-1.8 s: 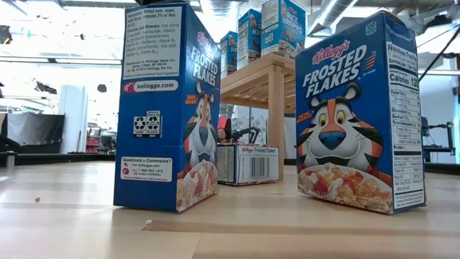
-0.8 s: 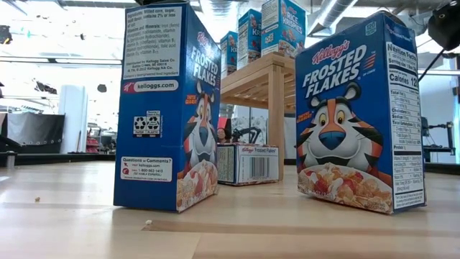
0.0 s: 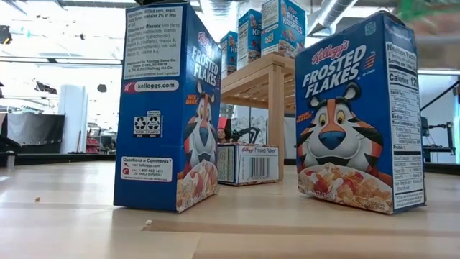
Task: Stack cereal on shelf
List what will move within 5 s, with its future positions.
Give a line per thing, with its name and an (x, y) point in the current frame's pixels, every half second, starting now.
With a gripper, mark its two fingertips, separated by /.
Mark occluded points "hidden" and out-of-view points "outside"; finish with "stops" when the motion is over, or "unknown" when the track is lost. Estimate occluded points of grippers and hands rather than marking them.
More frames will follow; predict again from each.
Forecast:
green Apple Jacks box: (418, 3) (348, 15) (326, 26) (310, 39) (305, 42) (302, 43) (297, 45) (295, 46) hidden hidden hidden
robot's right gripper: outside/(451, 25) (361, 23)/(356, 32) (325, 45)/(318, 48) (320, 51)/(310, 52) (318, 54)/(307, 55) (315, 55)/(303, 55) (315, 54)/(299, 55) (307, 53)/(292, 53) (304, 53)/(289, 53) stops

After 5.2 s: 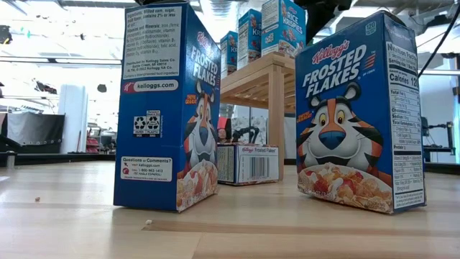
robot's right gripper: (303, 53)/(288, 52) (304, 55)/(289, 52) (310, 39)/(300, 37) (314, 22)/(314, 24) (323, 63)/(323, 63) (310, 64)/(310, 64) (299, 61)/(298, 61) (292, 58)/(292, 58) (306, 32)/(306, 33) (299, 42)/(299, 42) (299, 53)/(299, 53)

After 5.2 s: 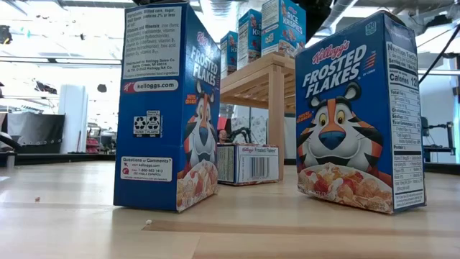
green Apple Jacks box: hidden hidden hidden hidden hidden hidden (45, 168) (29, 168) (25, 168) stops
robot's left gripper: (182, 39)/(186, 32) (179, 41)/(180, 32) (156, 53)/(146, 26) outside (198, 13)/outside (192, 62)/(143, 22) (185, 98)/(140, 64) (95, 139)/(49, 98) (84, 78)/(77, 51) (85, 55)/(85, 55) outside
robot's right gripper: (300, 54)/(300, 55) (317, 32)/(316, 35) outside/(331, 9) outside outside outside outside outside outside outside outside

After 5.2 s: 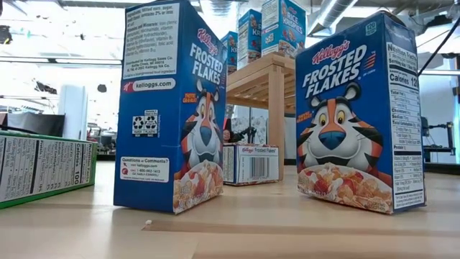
green Apple Jacks box: (25, 168) (25, 168) (16, 170) (6, 171) (8, 172) (5, 172) (0, 171) (0, 171) (1, 172) (27, 171) (46, 169)
robot's left gripper: outside outside outside outside outside outside outside outside outside outside (13, 127)/(13, 127)

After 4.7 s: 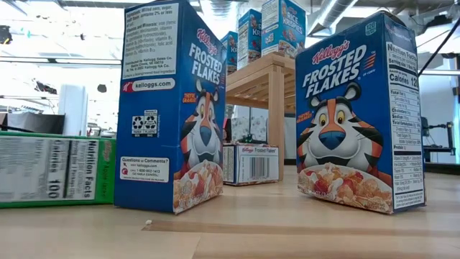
green Apple Jacks box: (45, 170) (47, 169) (48, 168) (47, 157) (42, 139) (33, 115) (36, 114) (41, 114) (52, 115) (78, 117) (102, 119)
robot's left gripper: outside (29, 82)/(29, 82) (60, 109)/(60, 109) (41, 143)/(41, 143) (25, 146)/(25, 146) (20, 156)/(20, 156) (29, 153)/(29, 153) (48, 155)/(48, 155) (66, 152)/(66, 152) (95, 146)/(95, 146) (123, 136)/(123, 136)

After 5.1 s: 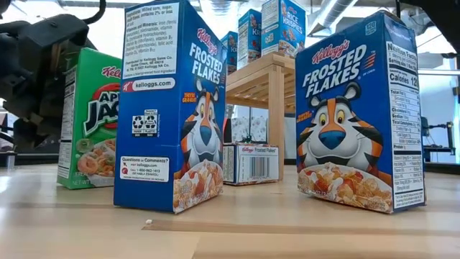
green Apple Jacks box: (106, 119) (107, 119) (108, 119) (110, 119) (117, 119) (127, 111) (175, 68) (223, 26) hidden hidden (346, 13)
blue Frosted Flakes box: (172, 108) (172, 108) (172, 108) (181, 108) (236, 123) (302, 191) stops
robot's left gripper: (123, 136)/(123, 136) (118, 121)/(120, 112) (96, 145)/(107, 131) (73, 155)/(83, 144) (73, 153)/(82, 143) (74, 153)/(83, 142) (73, 153)/(82, 143) (72, 154)/(79, 144) (75, 151)/(81, 141) (80, 148)/(87, 136) (97, 144)/(114, 125)
robot's right gripper: outside outside/(130, 17) outside/(107, 12) (121, 27)/(108, 52) (120, 90)/(112, 105) (123, 93)/(123, 103) (142, 43)/(144, 56) outside outside outside (343, 9)/(330, 13)

